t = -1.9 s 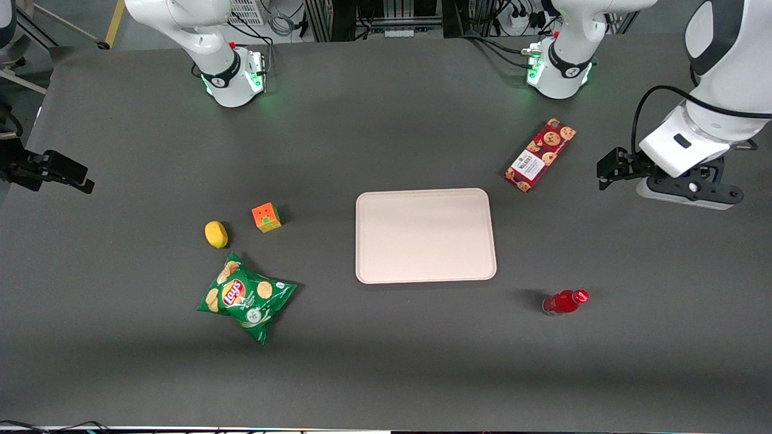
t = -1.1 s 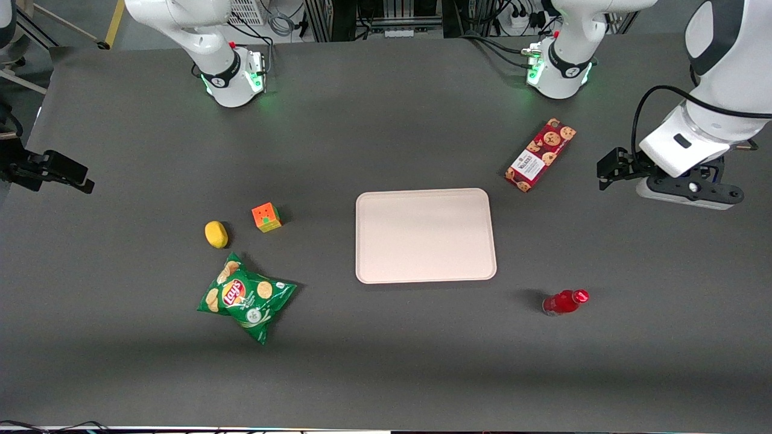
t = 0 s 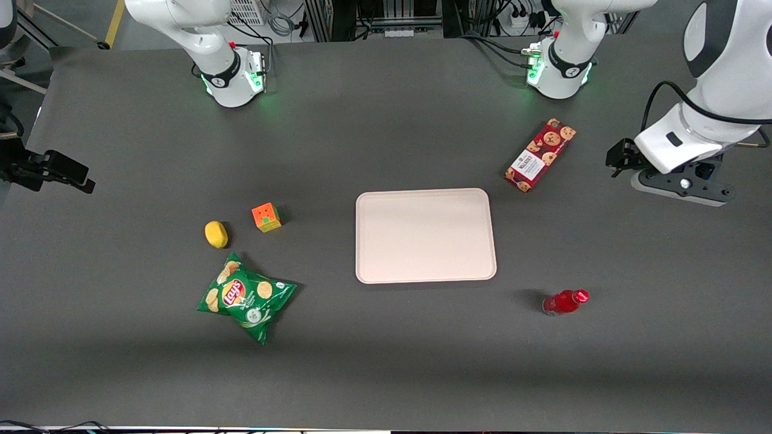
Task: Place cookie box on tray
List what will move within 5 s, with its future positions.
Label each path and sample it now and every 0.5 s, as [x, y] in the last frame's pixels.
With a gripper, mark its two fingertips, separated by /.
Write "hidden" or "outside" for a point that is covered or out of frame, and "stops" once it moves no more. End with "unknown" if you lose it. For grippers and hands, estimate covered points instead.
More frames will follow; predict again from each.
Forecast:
right gripper: [639, 182]/[691, 192] [680, 163]/[724, 190] [680, 135]/[720, 163] [715, 121]/[757, 147] [706, 129]/[744, 157] [702, 130]/[740, 157] [694, 125]/[730, 148] [685, 125]/[716, 142] [679, 134]/[707, 148] [675, 141]/[702, 153] [676, 144]/[694, 153]

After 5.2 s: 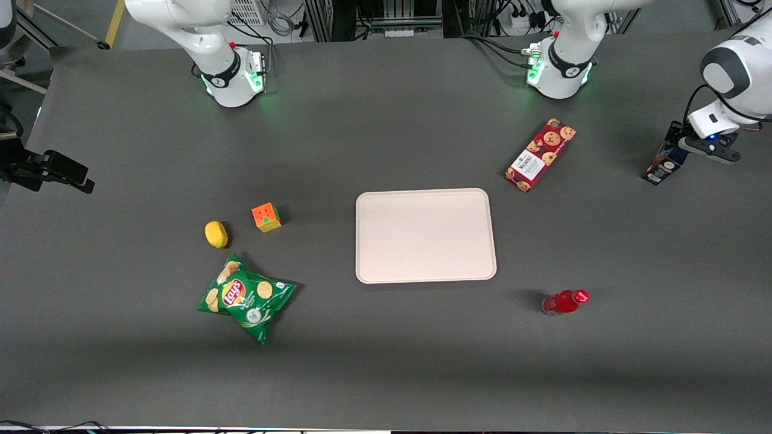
dark blue cookie box: [673, 152] [692, 166] [750, 160] [746, 140] [660, 134] [543, 153] [502, 203] [486, 225] [479, 234] stops
right gripper: [677, 145]/[690, 152] [698, 157]/[713, 164] [747, 154]/[764, 163] outside [666, 122]/[687, 128] [544, 143]/[563, 145] [503, 201]/[519, 200] [484, 225]/[500, 224] [475, 236]/[490, 235] [471, 239]/[491, 238] [472, 241]/[500, 241]

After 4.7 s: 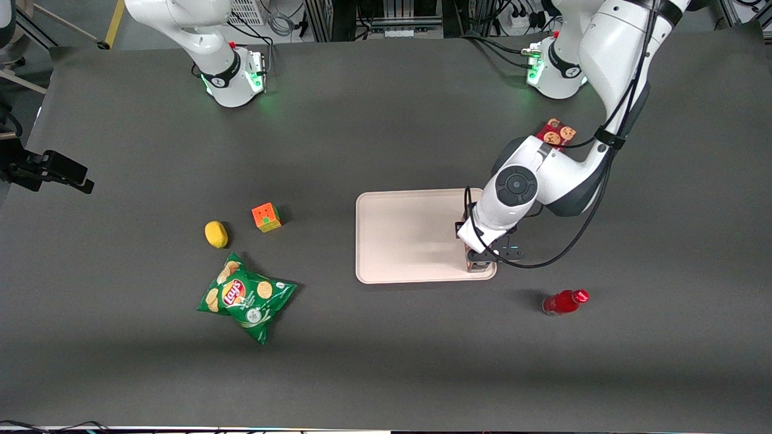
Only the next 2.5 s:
right gripper: [470, 240]/[492, 239] [473, 241]/[505, 243] [519, 225]/[562, 229] [616, 184]/[671, 188] [659, 180]/[715, 183] [664, 193]/[718, 194]

